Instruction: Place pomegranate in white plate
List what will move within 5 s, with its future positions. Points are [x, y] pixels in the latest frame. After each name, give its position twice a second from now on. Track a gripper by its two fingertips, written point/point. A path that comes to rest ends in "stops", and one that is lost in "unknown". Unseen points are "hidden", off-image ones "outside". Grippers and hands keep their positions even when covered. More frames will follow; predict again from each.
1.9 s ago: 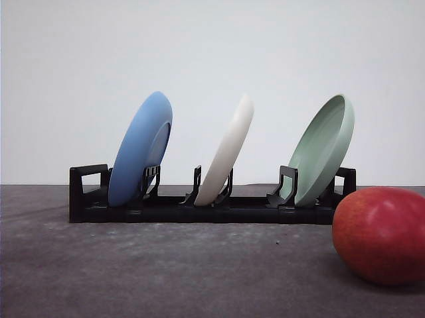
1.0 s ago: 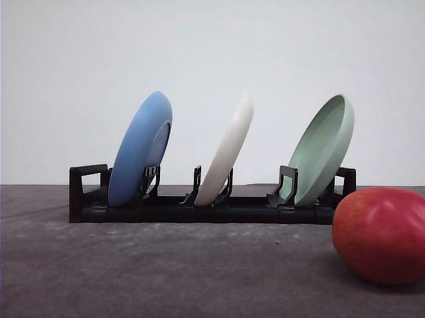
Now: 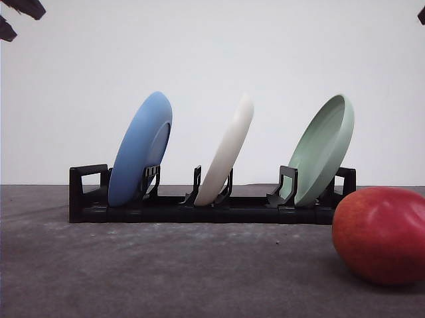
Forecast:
white plate: [225, 150] [225, 150] [225, 150] [225, 150] [225, 150] [226, 149] [224, 140] [223, 113] [222, 95] [207, 121] [191, 148]
robot's left gripper: [20, 24]/[37, 8] [90, 7]/outside [187, 44]/[208, 37] [224, 102]/[249, 103] [240, 136]/[265, 139] [252, 137]/[252, 137] [251, 122]/[251, 122] [244, 80]/[244, 80] [244, 28]/[245, 27] outside [192, 66]/[193, 66]
robot's right gripper: [417, 21]/outside [413, 11]/outside [409, 0]/outside outside outside outside outside outside outside outside [410, 4]/outside

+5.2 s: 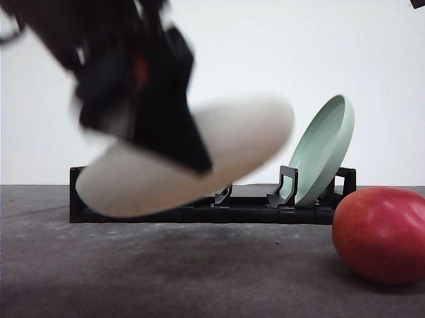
white plate: [186, 156] [190, 231] [189, 256] [189, 261] stops
red pomegranate: [385, 235] [385, 235] [385, 235] [385, 235] [385, 235] [385, 235] [385, 235] [381, 228] [359, 193] [230, 191] [205, 228]
robot's left gripper: [203, 146]/[203, 147] [195, 235]/[192, 250] [183, 232]/[173, 287] [137, 119]/[152, 110] [44, 76]/[68, 64] outside/[23, 57] stops
robot's right gripper: [411, 4]/outside [417, 11]/outside [417, 12]/outside [417, 11]/outside [417, 19]/outside [390, 99]/[423, 120] [337, 194]/[400, 210] [349, 246]/[409, 258] [323, 204]/[376, 217] [195, 188]/[239, 203] [161, 232]/[213, 240]

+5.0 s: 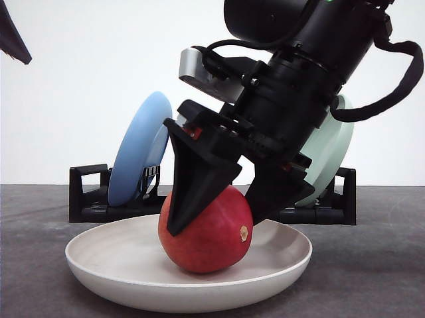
robot's left gripper: outside/[23, 56] outside/[23, 57] outside/[23, 57] outside/[23, 57] [7, 65]/[9, 65] [2, 56]/[4, 56] outside outside outside stops
robot's right gripper: [163, 233]/[213, 241] [163, 147]/[212, 165] [264, 117]/[300, 134] [369, 130]/[411, 145] [393, 137]/[395, 137] [391, 134]/[393, 135] [391, 134]/[393, 135] [391, 134]/[393, 135] [391, 134]/[393, 135] [391, 134]/[393, 135] outside

